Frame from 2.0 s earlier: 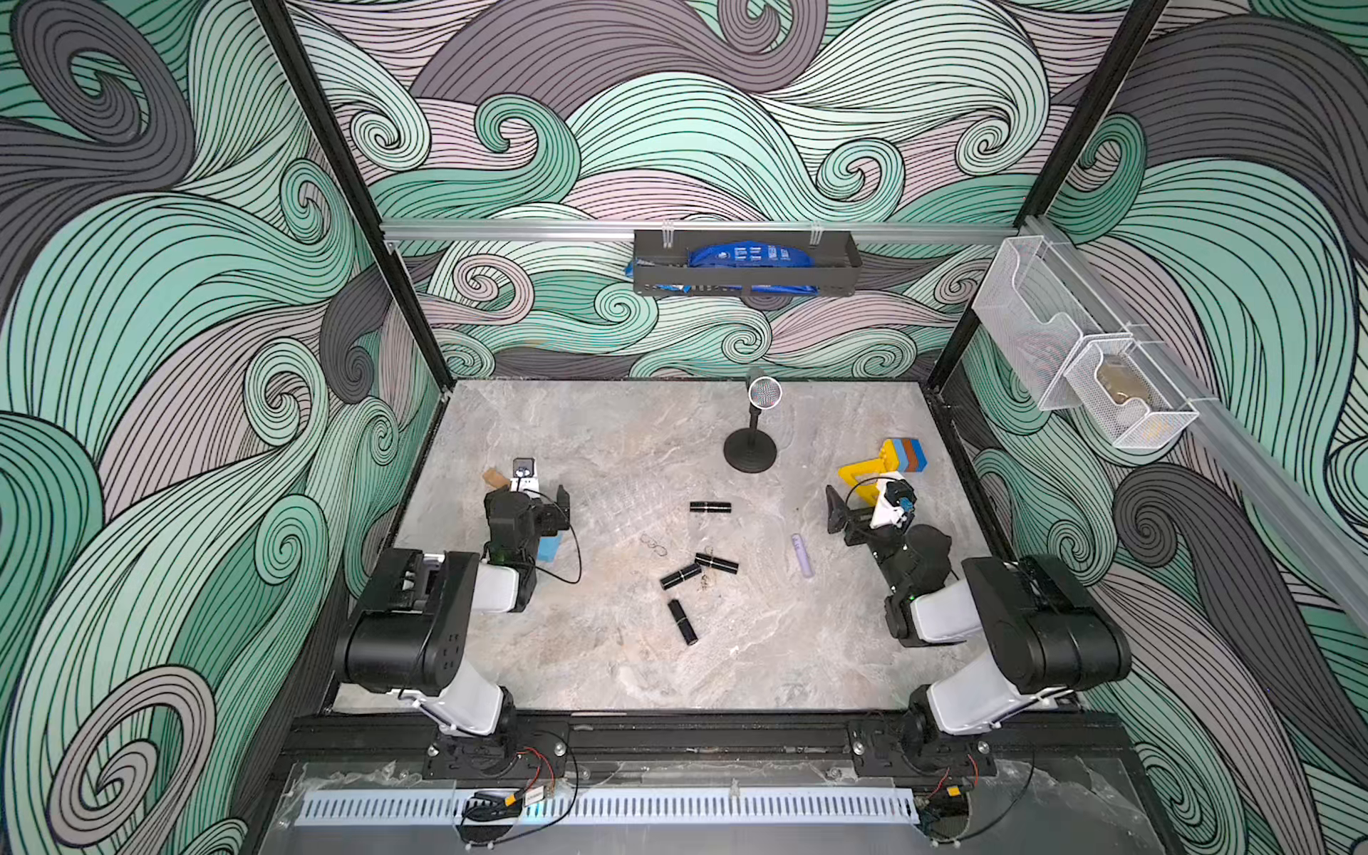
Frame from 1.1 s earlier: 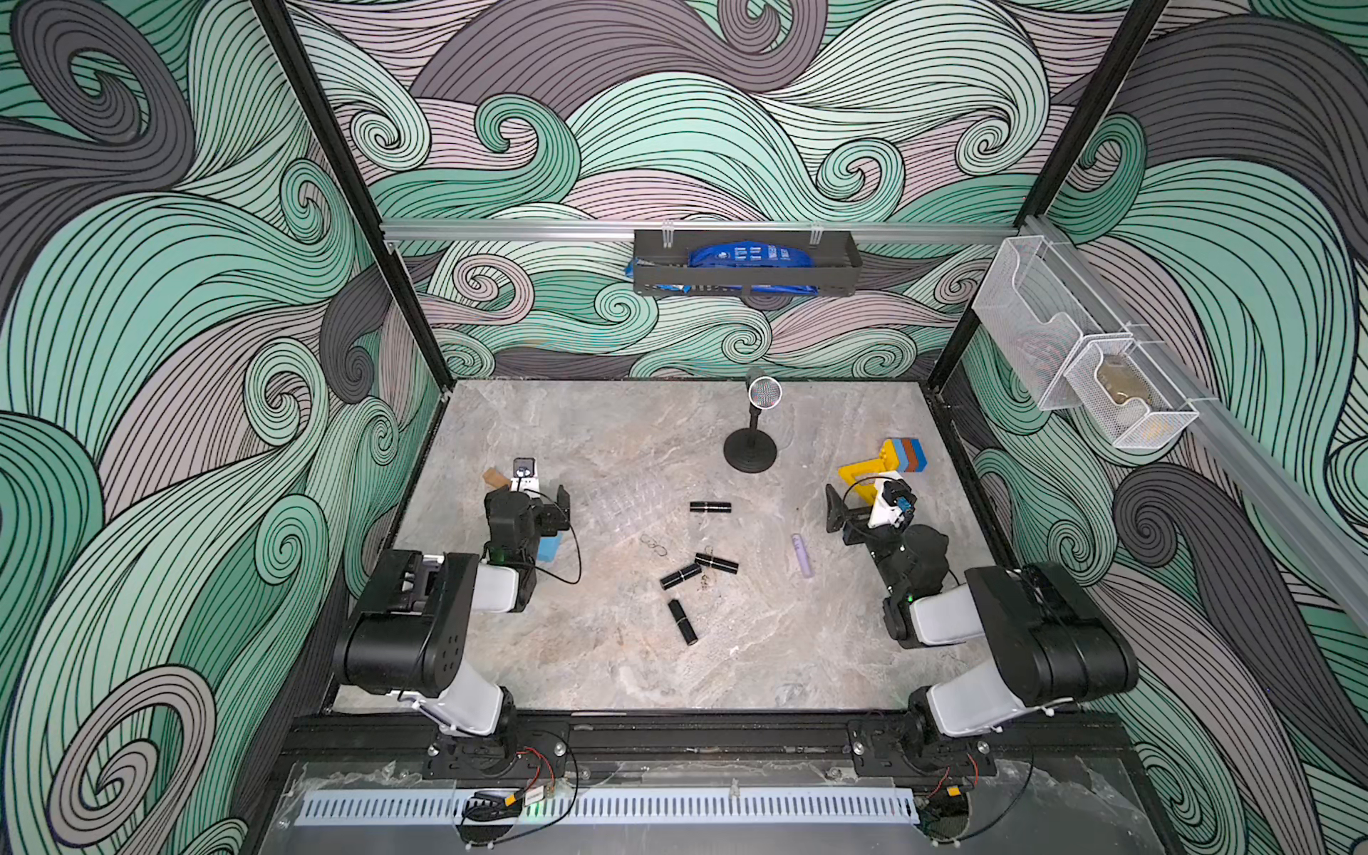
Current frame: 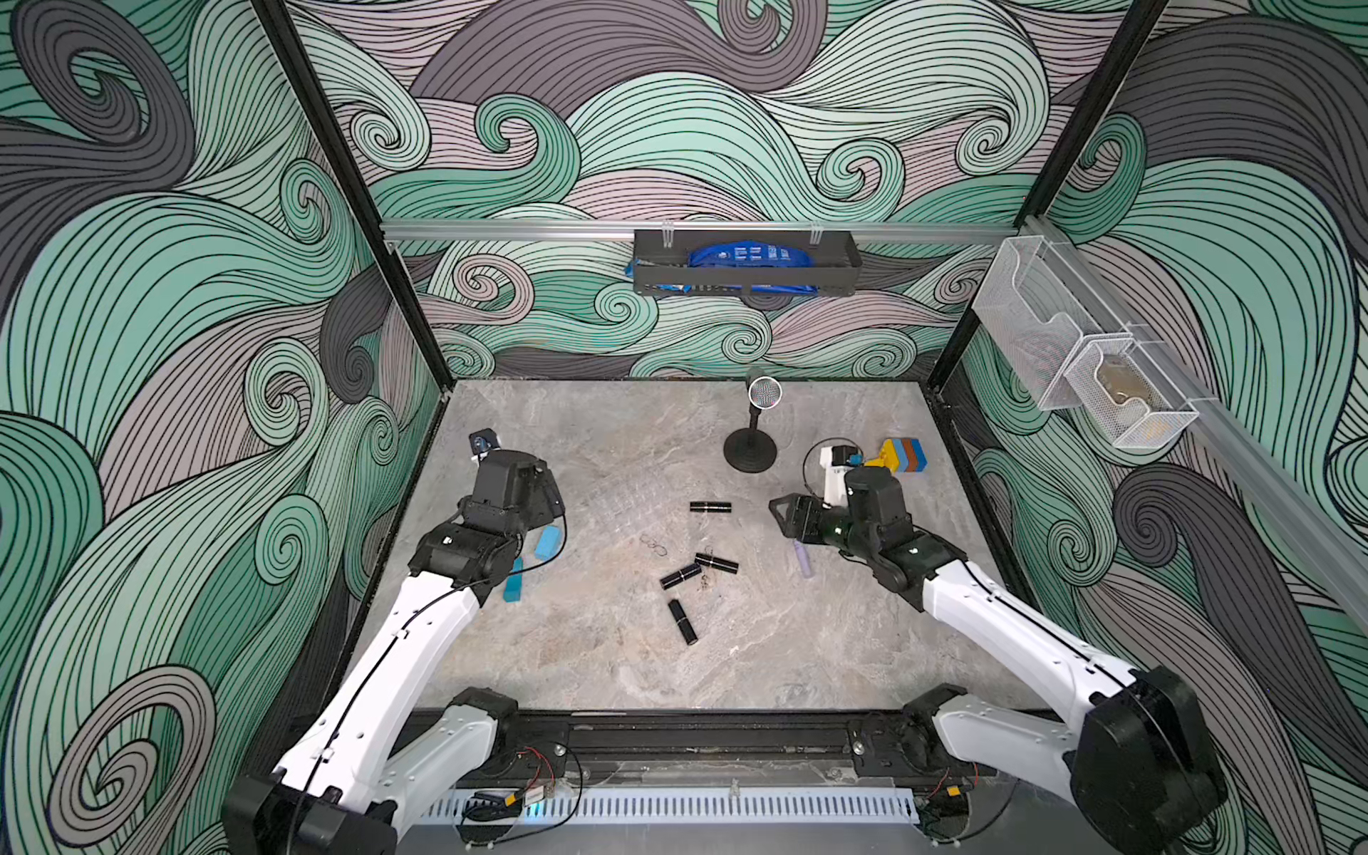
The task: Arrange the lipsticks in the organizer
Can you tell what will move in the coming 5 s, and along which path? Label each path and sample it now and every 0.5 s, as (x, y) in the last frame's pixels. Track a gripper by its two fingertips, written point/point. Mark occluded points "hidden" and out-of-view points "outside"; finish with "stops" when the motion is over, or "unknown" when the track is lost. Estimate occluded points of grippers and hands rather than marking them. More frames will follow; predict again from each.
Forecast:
robot's left gripper: (494, 502)/(547, 483) (553, 539)/(595, 525) (566, 498)/(605, 482) (601, 443)/(636, 428) (631, 453)/(664, 441) (649, 463)/(682, 454) (649, 468)/(684, 459) (561, 482)/(609, 475) (531, 545)/(577, 532) (536, 547)/(580, 534) (578, 554)/(622, 550)
robot's right gripper: (769, 505)/(799, 509) (729, 561)/(755, 554) (722, 555)/(748, 547) (724, 552)/(750, 543) (724, 552)/(749, 544) (723, 552)/(747, 544) (723, 553)/(747, 545) (706, 606)/(729, 591) (677, 633)/(701, 615) (680, 621)/(704, 604) (790, 547)/(819, 547)

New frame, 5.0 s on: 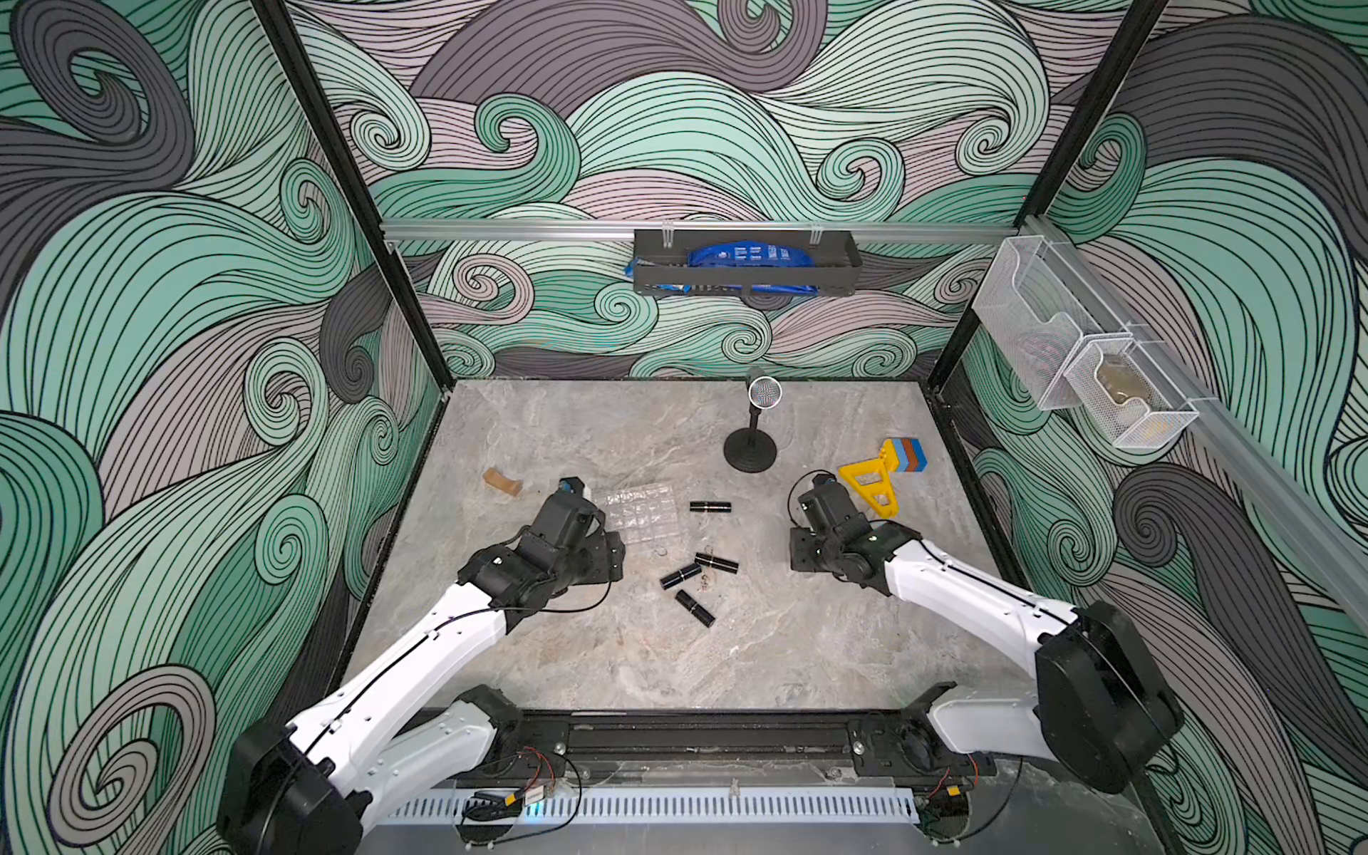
lilac lipstick: hidden (802, 556) (778, 558) (728, 564) (692, 572) (673, 582) (666, 584) (664, 584) (667, 573) (678, 550) (692, 524)
robot's left gripper: (578, 554)/(622, 550) (616, 561)/(659, 565) (617, 558)/(660, 562) (599, 544)/(638, 544) (630, 555)/(657, 554) (656, 574)/(670, 569) (654, 586)/(667, 583) (661, 591)/(672, 590) (663, 589)/(670, 589) (658, 550)/(665, 548) (672, 525)/(676, 521)
robot's right gripper: (790, 547)/(819, 547) (787, 538)/(813, 539) (792, 545)/(804, 546) (704, 563)/(712, 558) (684, 579)/(690, 568) (667, 592)/(672, 581) (665, 589)/(670, 578) (664, 592)/(670, 581) (664, 595)/(671, 580) (710, 536)/(734, 515) (721, 525)/(731, 536)

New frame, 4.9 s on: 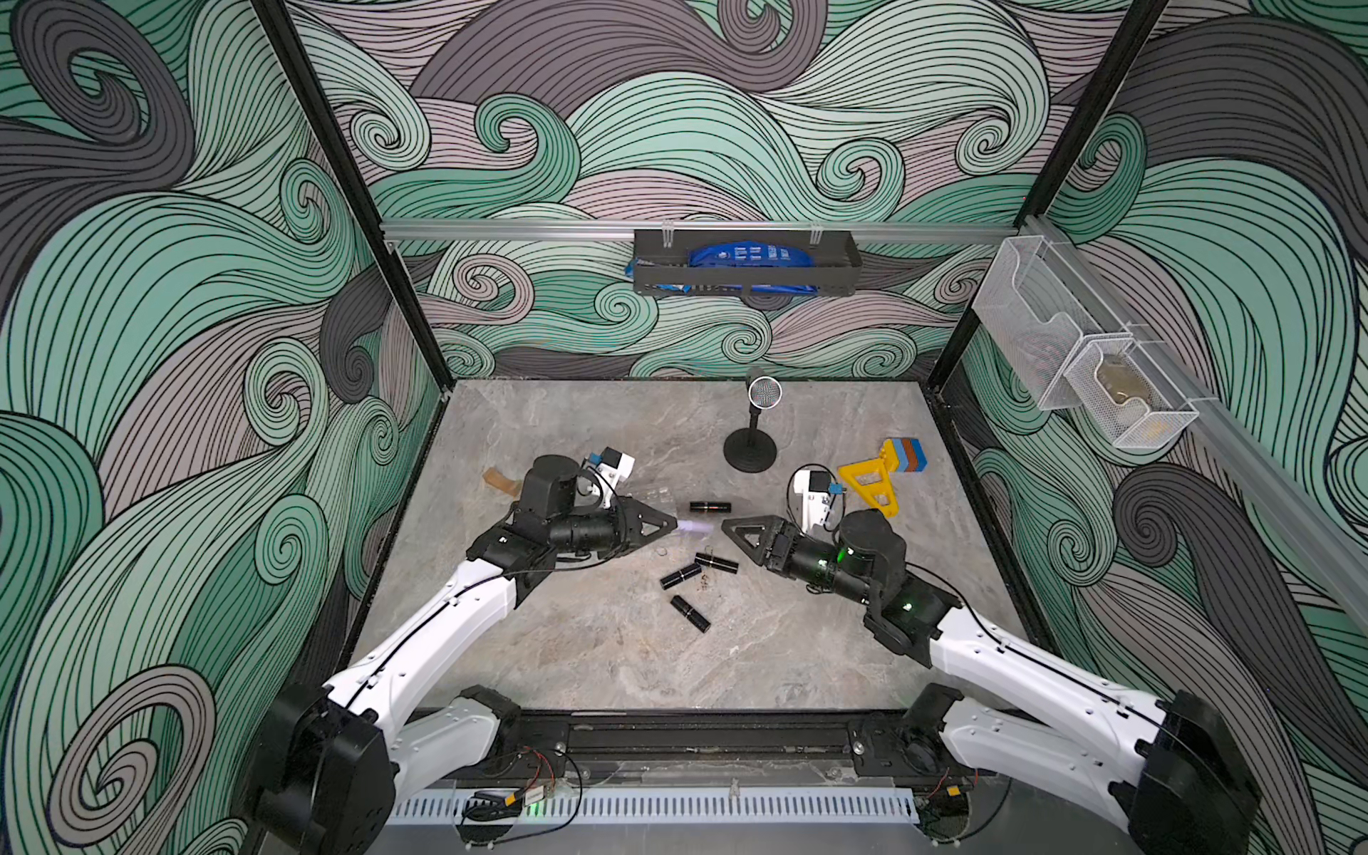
lilac lipstick: (690, 526) (698, 518) (710, 527) (712, 528) (712, 521) (712, 535) (706, 543) (683, 535) (677, 541) (676, 549) hidden
robot's left gripper: (670, 527)/(675, 524) (684, 520)/(688, 517) (696, 530)/(699, 529) (696, 532)/(701, 532) (679, 526)/(696, 531) (695, 545)/(702, 552) (704, 553)/(709, 560) (673, 544)/(694, 563) (661, 534)/(684, 554) (665, 537)/(685, 558) (668, 548)/(688, 569)
robot's right gripper: (723, 525)/(735, 533) (716, 521)/(723, 537) (718, 510)/(720, 525) (718, 508)/(719, 515) (723, 490)/(725, 493) (709, 509)/(708, 506) (697, 526)/(695, 521) (681, 495)/(685, 494) (670, 521)/(678, 522) stops

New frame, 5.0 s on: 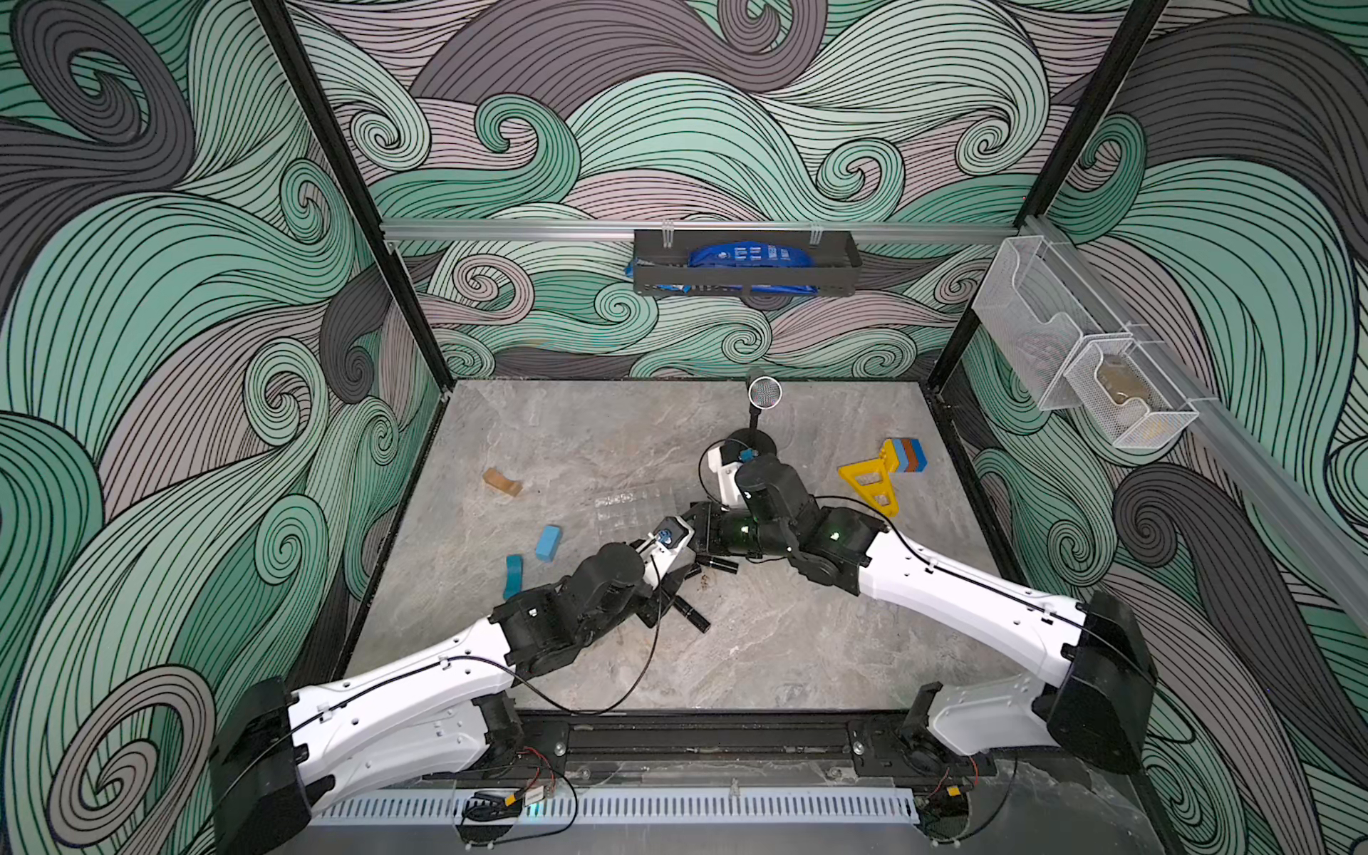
robot's left gripper: (668, 548)/(688, 568) (673, 551)/(695, 574) (675, 546)/(690, 563) (680, 553)/(689, 562) (679, 537)/(687, 544) (699, 544)/(704, 550) (698, 550)/(704, 557) (691, 550)/(697, 557) (691, 554)/(698, 561) (695, 555)/(701, 563) (646, 513)/(683, 538)
robot's right gripper: (670, 527)/(678, 528) (685, 516)/(692, 517) (681, 529)/(689, 531) (679, 529)/(687, 530) (721, 491)/(738, 495) (694, 513)/(708, 514) (702, 495)/(717, 495) (670, 519)/(687, 514) (702, 495)/(722, 494) (679, 525)/(685, 525) (694, 488)/(700, 490)

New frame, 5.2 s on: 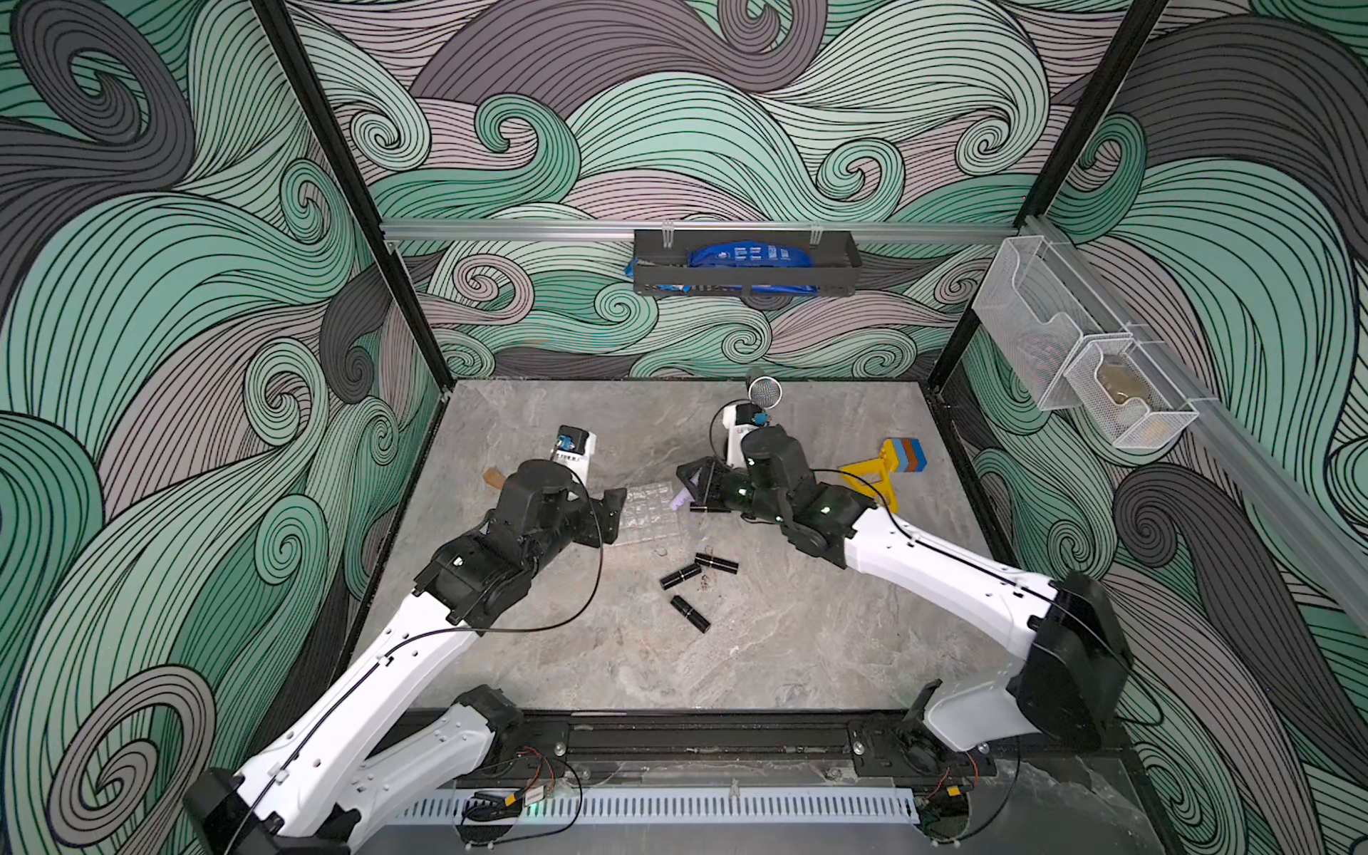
lilac lipstick: (682, 498) hidden hidden hidden hidden hidden (605, 515) hidden (605, 515) stops
robot's left gripper: (577, 482)/(624, 493) (523, 493)/(572, 493) (516, 497)/(565, 495) (517, 499)/(565, 497) (516, 499)/(563, 497) (513, 496)/(561, 494) (551, 514)/(596, 519) (592, 557)/(634, 565) (582, 560)/(626, 566) (572, 560)/(616, 561) (575, 571)/(613, 572)
robot's right gripper: (679, 470)/(686, 472) (605, 474)/(614, 471) (589, 476)/(597, 473) (595, 478)/(604, 476) (591, 482)/(605, 477) (589, 461)/(613, 456) (666, 501)/(688, 499) (715, 574)/(739, 568) (726, 584)/(755, 573) (713, 600)/(743, 581) (697, 619)/(718, 600)

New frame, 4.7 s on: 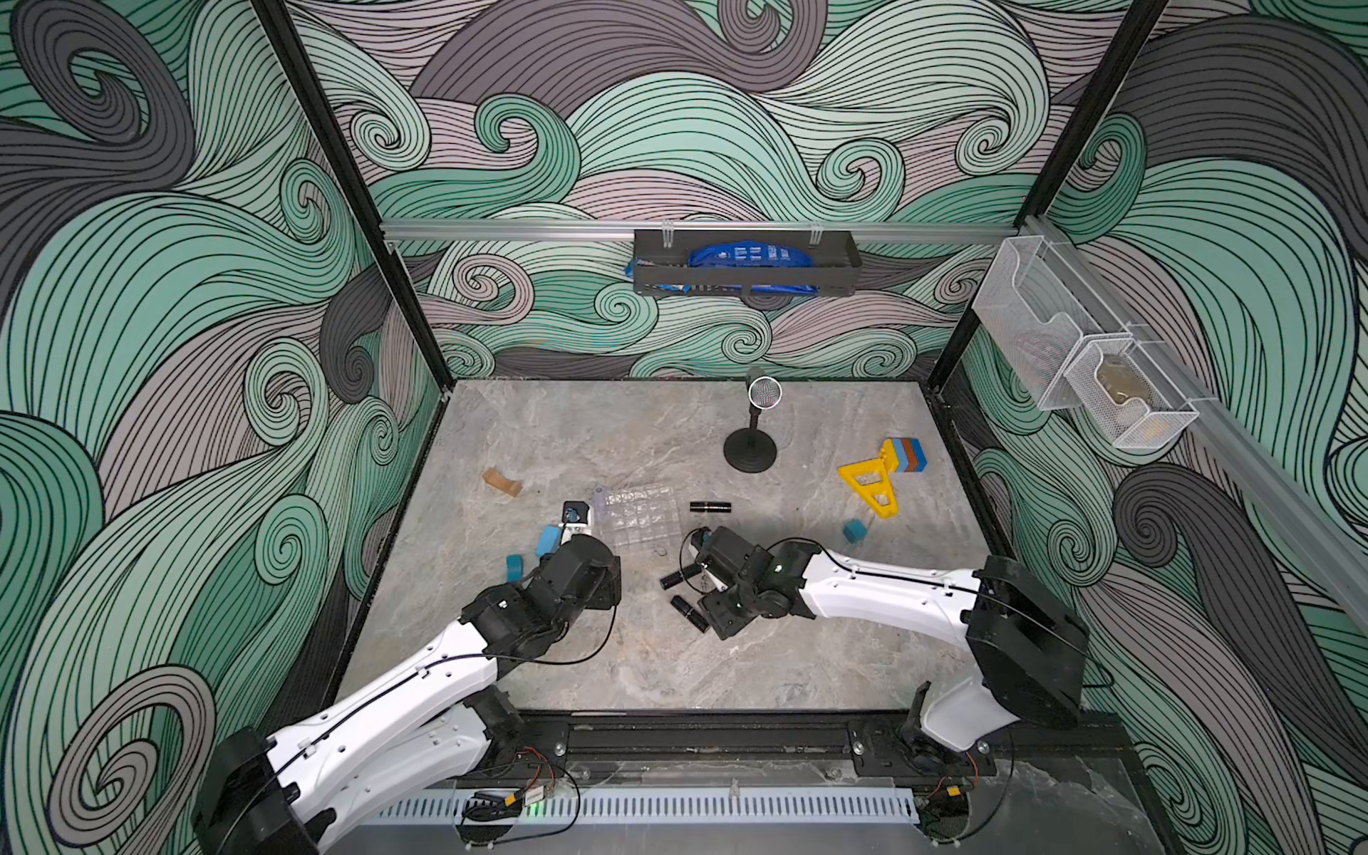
black lipstick: hidden hidden (716, 562) (716, 562) (716, 561) (714, 554) (717, 550) (722, 547) (725, 544) (732, 540) (734, 538)
robot's left gripper: (574, 560)/(617, 561) (576, 572)/(614, 573) (584, 576)/(621, 578) (588, 577)/(625, 579) (589, 578)/(624, 579) (589, 578)/(624, 579) (591, 576)/(626, 577) (589, 571)/(624, 572) (588, 568)/(624, 570) (598, 554)/(630, 554) (677, 578)/(707, 594)
robot's right gripper: (707, 618)/(735, 596) (709, 602)/(731, 585) (722, 571)/(749, 557) (712, 573)/(739, 558) (713, 572)/(740, 556) (714, 570)/(737, 558) (724, 563)/(742, 556) (712, 550)/(734, 542) (712, 541)/(730, 534) (726, 532)/(736, 530) (729, 523)/(732, 521)

